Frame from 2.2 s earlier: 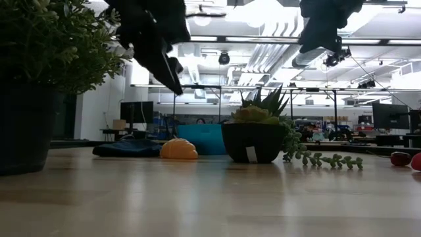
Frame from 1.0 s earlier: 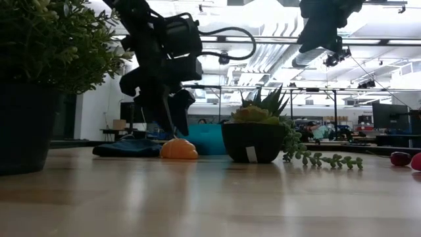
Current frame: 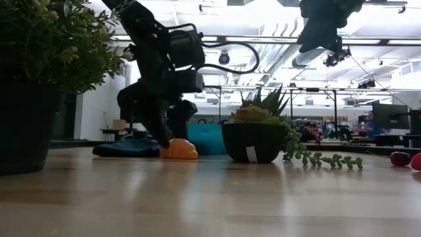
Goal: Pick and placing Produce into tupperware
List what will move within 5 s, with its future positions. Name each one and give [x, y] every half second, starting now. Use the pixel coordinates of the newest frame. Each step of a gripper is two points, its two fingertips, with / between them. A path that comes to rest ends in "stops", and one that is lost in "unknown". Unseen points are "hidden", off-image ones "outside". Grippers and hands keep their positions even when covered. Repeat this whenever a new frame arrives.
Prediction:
orange toy croissant: [179, 149] [179, 149] [179, 149] [179, 149] [180, 149] [181, 149] [180, 149] [186, 137] [199, 116] [204, 101] [207, 89]
robot's left gripper: [186, 140]/[170, 138] [185, 145]/[168, 144] [186, 144]/[170, 144] [186, 148]/[170, 148] [185, 148]/[170, 149] [182, 149]/[172, 149] [181, 149]/[171, 149] [190, 136]/[180, 135] [199, 116]/[191, 112] [203, 102]/[199, 97] [208, 85]/[206, 78]

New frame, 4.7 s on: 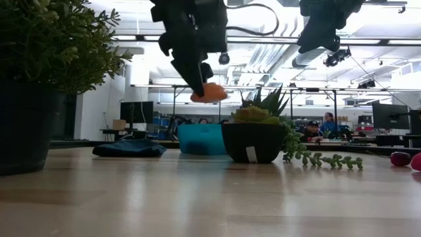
orange toy croissant: [209, 93] [205, 86] [204, 83] [211, 81] [214, 86] [212, 99] [214, 113] [214, 120] [212, 122] [211, 127] hidden
robot's left gripper: [207, 94]/[203, 88] [204, 82]/[204, 74] [195, 85]/[197, 78] [208, 82]/[211, 76] [208, 88]/[214, 82] [205, 97]/[213, 92] [208, 113]/[216, 109] [207, 119]/[216, 116] stops
robot's right gripper: [298, 47]/[300, 53] [297, 46]/[299, 52] [296, 45]/[298, 51] [291, 41]/[293, 48] [288, 38]/[290, 45] stops

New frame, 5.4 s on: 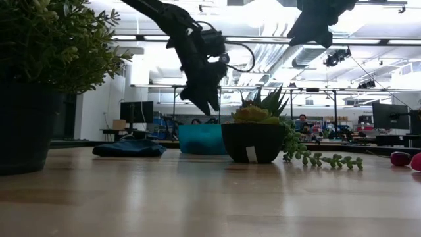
robot's left gripper: [209, 109]/[216, 104] [208, 78]/[214, 73] [197, 41]/[202, 34] [173, 11]/[175, 5] outside [136, 16]/[137, 10] [137, 19]/[138, 12] [128, 11]/[129, 4] [117, 2]/outside outside [96, 1]/outside
robot's right gripper: [288, 39]/[290, 46] [290, 41]/[292, 47] [290, 41]/[291, 47] [290, 39]/[291, 46] [290, 39]/[291, 46] [290, 39]/[291, 46] [303, 44]/[304, 51] [344, 52]/[346, 60] [371, 63]/[378, 68] [383, 88]/[389, 91] [402, 114]/[410, 116]

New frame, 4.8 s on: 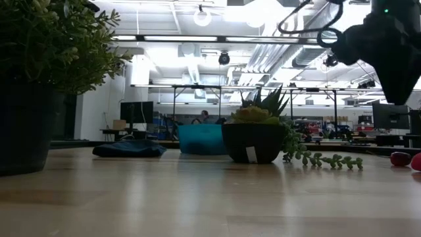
robot's left gripper: outside [95, 0]/outside [93, 2]/outside [93, 3]/outside [91, 1]/outside stops
robot's right gripper: [393, 103]/[400, 105] [403, 135]/[412, 136] [386, 135]/[398, 137] [389, 144]/[399, 145] [397, 157]/[407, 156] [398, 158]/[407, 158] [397, 158]/[407, 158] [394, 158]/[405, 158] [395, 158]/[406, 158] [395, 159]/[406, 159] [401, 167]/[411, 166]

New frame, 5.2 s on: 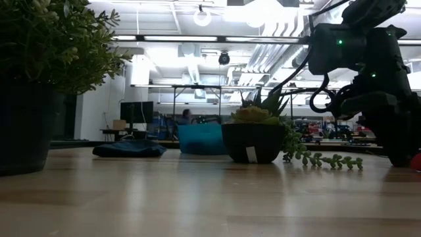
dark red toy cherry: hidden hidden hidden hidden hidden [263, 9] [248, 35] [239, 68] [233, 95] hidden hidden
robot's left gripper: [89, 4]/outside [89, 4]/outside [89, 4]/outside [89, 4]/outside [90, 4]/outside [93, 6]/outside [97, 9]/outside [97, 8]/outside [99, 7]/outside [98, 8]/outside [96, 11]/[97, 2]
robot's right gripper: [401, 167]/[411, 166] [402, 167]/[408, 166] [398, 145]/[403, 145] [346, 91]/[351, 94] [289, 26]/[292, 32] [260, 8]/[262, 14] [241, 36]/[243, 41] [230, 70]/[232, 72] [230, 105]/[232, 107] [228, 125]/[231, 125] [227, 124]/[233, 126]

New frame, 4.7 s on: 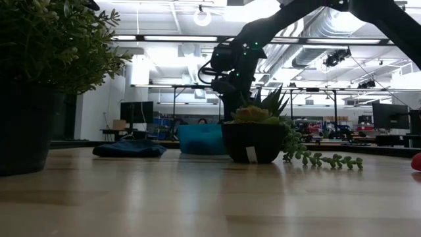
robot's left gripper: [98, 9]/outside [93, 6]/outside outside outside outside outside outside outside outside outside outside
robot's right gripper: [227, 124]/[231, 126] [225, 123]/[231, 125] [200, 63]/[205, 68] [222, 12]/[226, 20] outside/[240, 1] outside/[255, 6] outside/[259, 6] outside outside outside outside

